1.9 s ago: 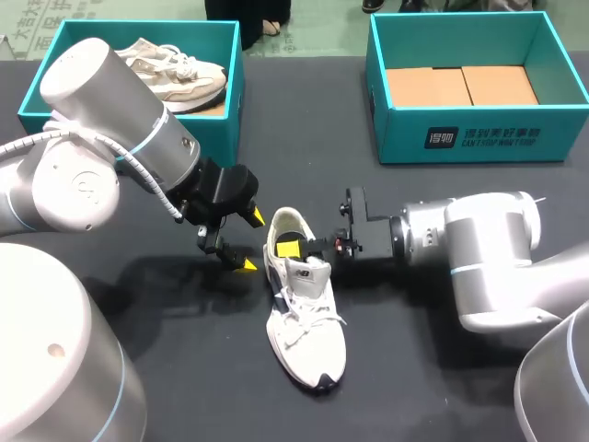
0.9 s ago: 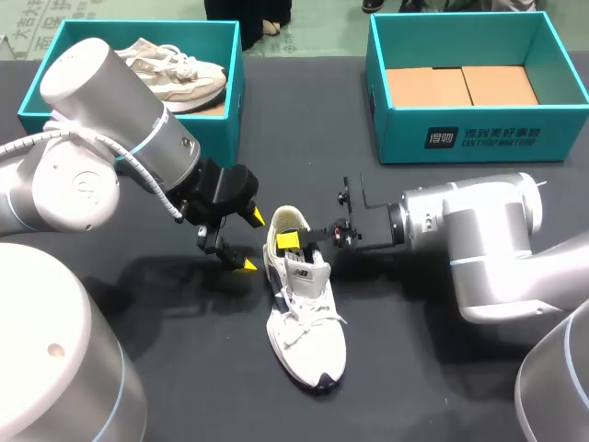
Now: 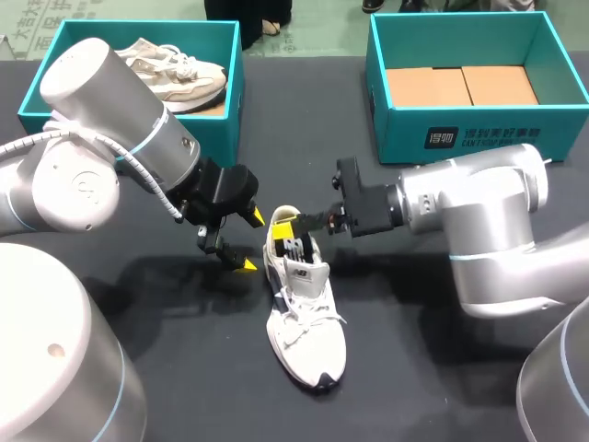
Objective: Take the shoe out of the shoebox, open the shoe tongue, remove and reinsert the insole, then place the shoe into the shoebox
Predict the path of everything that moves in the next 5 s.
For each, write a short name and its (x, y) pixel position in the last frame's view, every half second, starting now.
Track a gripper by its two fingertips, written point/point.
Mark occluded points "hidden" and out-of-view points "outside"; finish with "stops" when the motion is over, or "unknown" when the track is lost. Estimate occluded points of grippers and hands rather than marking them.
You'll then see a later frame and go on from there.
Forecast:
robot's left gripper: (259, 227)/(253, 267) (252, 222)/(240, 262) (212, 216)/(197, 254) (166, 198)/(146, 235) (129, 177)/(104, 213) (109, 165)/(82, 199) (95, 167)/(68, 201) stops
robot's right gripper: (272, 231)/(277, 227) (281, 223)/(287, 219) (301, 205)/(308, 203) (315, 193)/(326, 193) (309, 194)/(323, 195) (301, 202)/(318, 202) (308, 211)/(310, 212) (299, 218)/(301, 217) (276, 233)/(278, 233) (282, 233)/(284, 233) (302, 241)/(303, 241)

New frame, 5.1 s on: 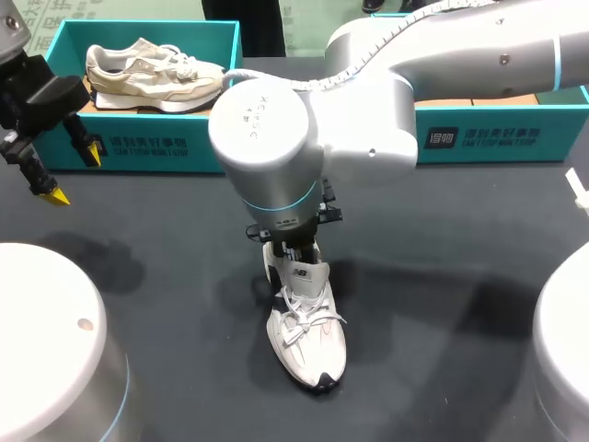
robot's right gripper: (300, 244)/(302, 244) (304, 248)/(305, 248) (306, 267)/(307, 267) (302, 259)/(303, 258) (297, 265)/(298, 265) (293, 253)/(295, 253) (296, 263)/(297, 263) (279, 276)/(307, 269) (270, 274)/(320, 260) (273, 283)/(324, 270) (278, 291)/(332, 280)

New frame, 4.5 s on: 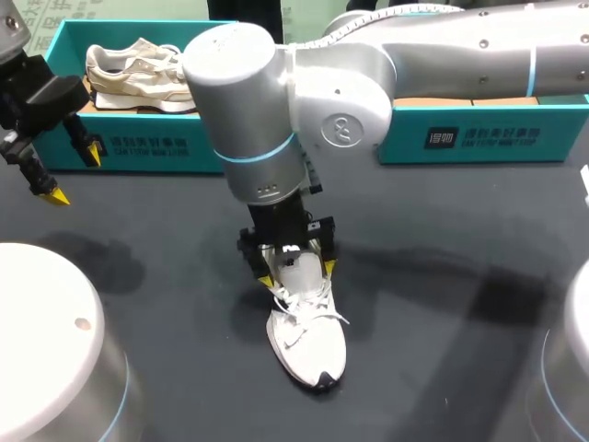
robot's right gripper: (273, 283)/(324, 270) (278, 291)/(332, 280) (281, 297)/(327, 286) (291, 299)/(313, 294) (289, 287)/(307, 284) (295, 279)/(310, 276) (293, 275)/(308, 271) (272, 251)/(301, 232) (266, 255)/(295, 210) (271, 241)/(279, 193) (272, 237)/(272, 190)

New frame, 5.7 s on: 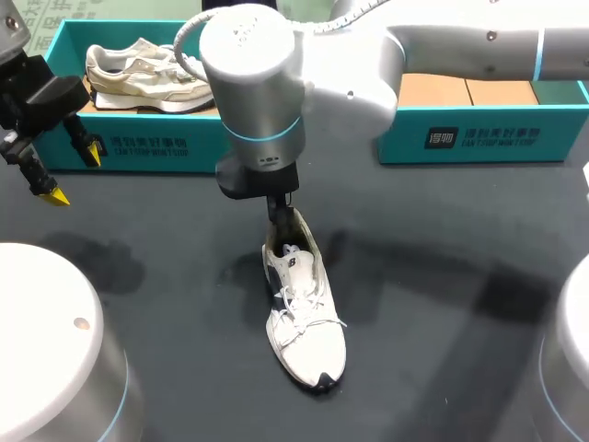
white sneaker with black toe tip: (305, 302) (305, 302) (302, 301) (307, 284) (321, 245) (336, 205) (350, 165) (381, 108) (424, 60) (459, 42) (496, 14)
robot's right gripper: (288, 233)/(283, 190) (291, 241)/(287, 201) (289, 235)/(287, 214) (288, 228)/(288, 220) (306, 181)/(306, 172) (322, 130)/(322, 120) (329, 105)/(330, 95) (363, 40)/(362, 30) outside outside outside

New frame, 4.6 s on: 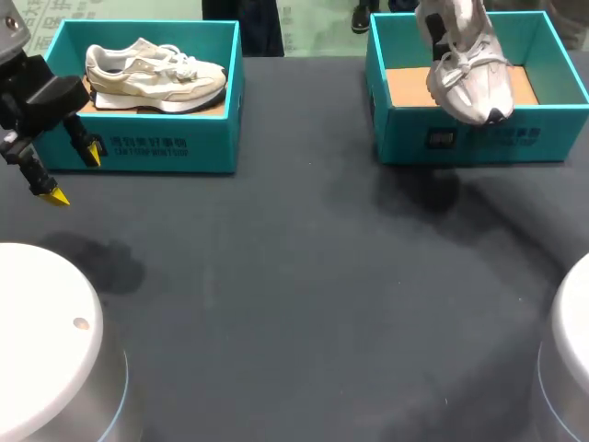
white sneaker with black toe tip: (465, 39) (504, 7) (504, 4) (501, 3) (490, 11) (476, 9) (475, 16) (476, 26) (478, 36) (480, 55) (479, 74)
robot's right gripper: outside outside outside outside outside outside outside (557, 13)/(567, 11) (558, 30)/(568, 29) (556, 51)/(566, 50) (554, 68)/(563, 67)

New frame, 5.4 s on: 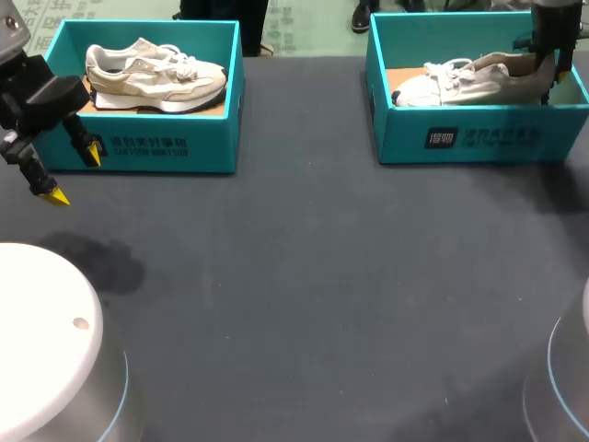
white sneaker with black toe tip: (475, 87) (472, 98) (468, 102) (466, 107) stops
robot's left gripper: (93, 167)/(66, 201) (93, 167)/(66, 201) (93, 167)/(66, 201) (93, 167)/(66, 201) (93, 167)/(66, 201) (93, 167)/(66, 201) (93, 167)/(66, 201) (93, 167)/(66, 201) (93, 167)/(66, 201) (90, 152)/(58, 188) (63, 99)/(15, 126)
robot's right gripper: (548, 81)/(558, 80) (543, 96)/(553, 95) (536, 103)/(545, 102) (532, 111)/(541, 110) (530, 113)/(545, 112) (516, 103)/(558, 102) (512, 79)/(558, 78) (500, 71)/(549, 72) (484, 87)/(537, 87) (478, 104)/(533, 105) (479, 105)/(534, 107)

